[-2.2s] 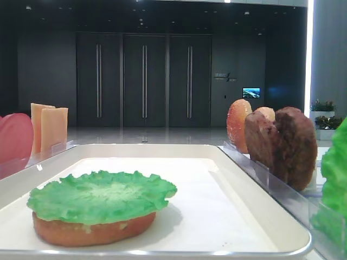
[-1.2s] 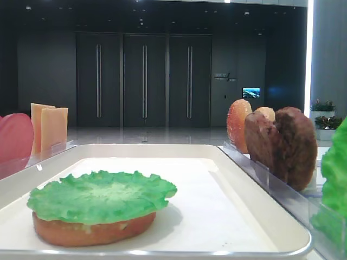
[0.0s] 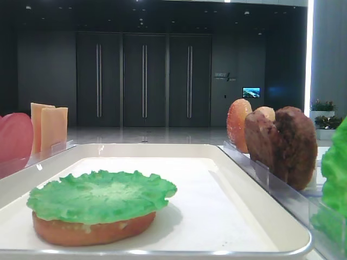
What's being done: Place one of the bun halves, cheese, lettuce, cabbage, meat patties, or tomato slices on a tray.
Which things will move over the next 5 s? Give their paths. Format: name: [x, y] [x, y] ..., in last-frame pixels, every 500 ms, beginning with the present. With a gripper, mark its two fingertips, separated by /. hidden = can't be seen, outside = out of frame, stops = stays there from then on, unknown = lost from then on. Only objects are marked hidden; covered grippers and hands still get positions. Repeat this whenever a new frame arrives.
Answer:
red tomato slice: [12, 147] [12, 147] [12, 147] [12, 147] [12, 147] [12, 147] [12, 147] [12, 147] [11, 147] [16, 120] [22, 94]
black robot gripper: outside outside outside [25, 92]/[0, 92] [37, 109]/[0, 109] [36, 135]/[0, 133] [34, 135]/[1, 133] [23, 134]/[4, 132] [15, 134]/[8, 132] [22, 106]/[14, 103] [30, 78]/[20, 75]

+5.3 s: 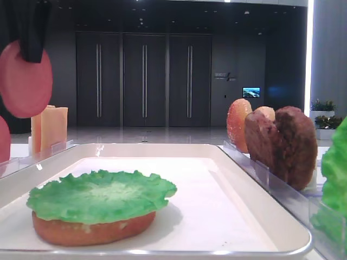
red tomato slice: [25, 79] hidden hidden hidden [129, 44] [104, 89] [85, 127] [83, 138] [87, 145] [93, 152] [94, 155]
black robot gripper: [34, 62]/[23, 60] outside outside outside [116, 25]/[108, 41] [90, 66]/[80, 88] [73, 100]/[61, 119] [72, 113]/[59, 131] [76, 122]/[62, 139] [81, 129]/[67, 146] [84, 129]/[69, 148]

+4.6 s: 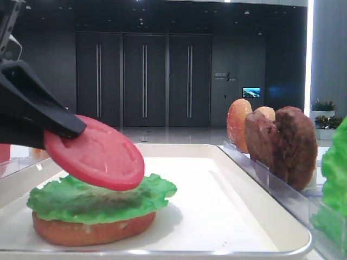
red tomato slice: [94, 153] [97, 156] [103, 160] [95, 166] [91, 172] [87, 187] stops
black robot gripper: [82, 130]/[68, 148] [89, 122]/[71, 145] [104, 100]/[73, 139] [93, 113]/[61, 151] [83, 120]/[52, 157] [65, 104]/[37, 132] outside outside outside outside outside

